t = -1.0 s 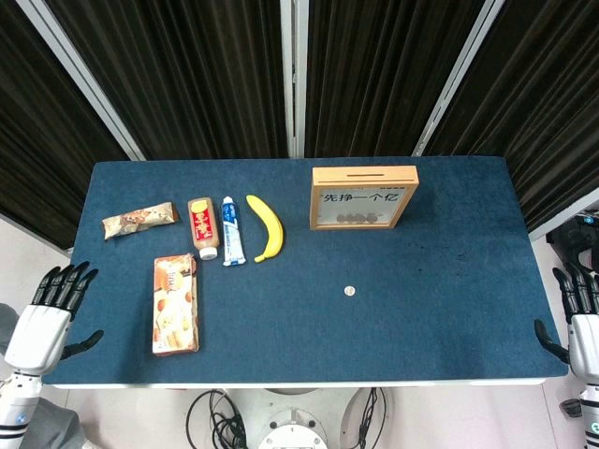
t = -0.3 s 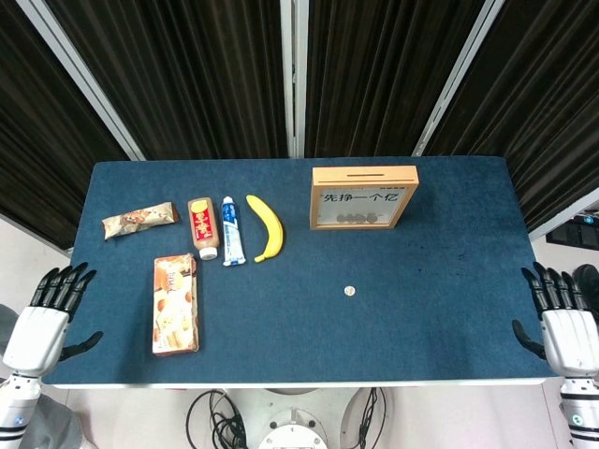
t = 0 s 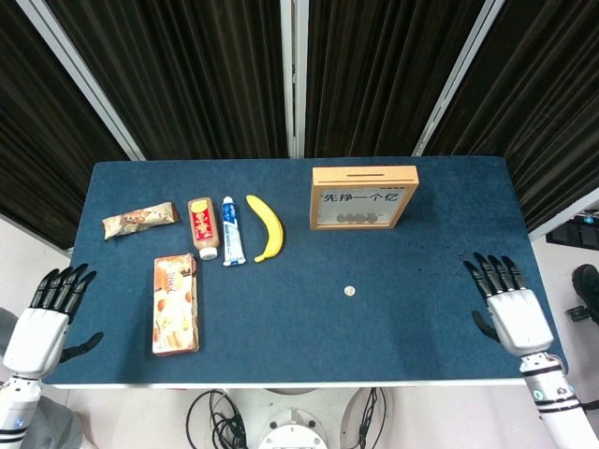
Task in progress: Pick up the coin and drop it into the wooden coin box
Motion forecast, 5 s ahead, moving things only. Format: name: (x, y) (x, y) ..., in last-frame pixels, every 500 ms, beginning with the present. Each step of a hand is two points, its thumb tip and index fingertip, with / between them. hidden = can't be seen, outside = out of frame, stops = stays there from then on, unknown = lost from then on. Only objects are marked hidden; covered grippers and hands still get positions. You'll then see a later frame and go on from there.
left robot hand: (102, 334)/(95, 272) (98, 336)/(90, 274) (94, 335)/(84, 273) (91, 334)/(80, 272) (89, 333)/(79, 271) (89, 333)/(79, 271) (88, 334)/(78, 272) (87, 334)/(76, 272) (84, 334)/(72, 272) stops
right robot hand: (473, 311)/(464, 262) (410, 308)/(392, 272) (375, 303)/(357, 276) (361, 301)/(348, 281) (358, 299)/(348, 284) (357, 299)/(348, 286) (355, 297)/(347, 287) (354, 297)/(349, 288) (354, 297)/(350, 288) (354, 297)/(344, 280) (353, 296)/(350, 289)

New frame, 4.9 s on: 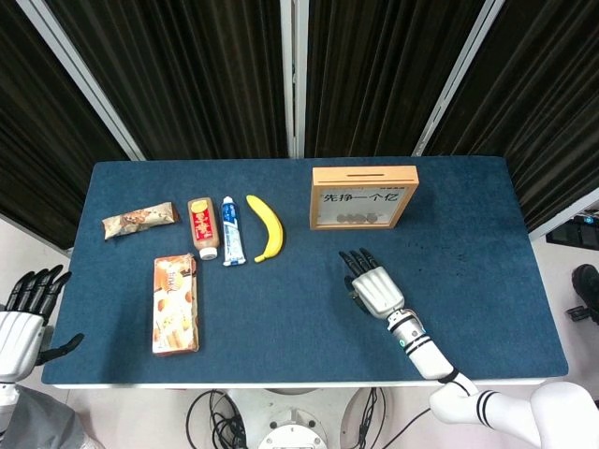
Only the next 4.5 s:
small silver coin: (353, 294) hidden hidden (387, 205) (380, 176) hidden hidden hidden hidden hidden
left robot hand: (83, 335)/(71, 272) (83, 335)/(71, 272) (82, 336)/(70, 273) (89, 336)/(80, 273) stops
right robot hand: (353, 297)/(350, 289) (355, 294)/(352, 288) (359, 288)/(358, 283) (381, 231)/(378, 225) (383, 180)/(381, 173) (384, 170)/(384, 164) (382, 177)/(382, 169) (379, 178)/(379, 171) (377, 178)/(377, 171) (378, 178)/(378, 144)

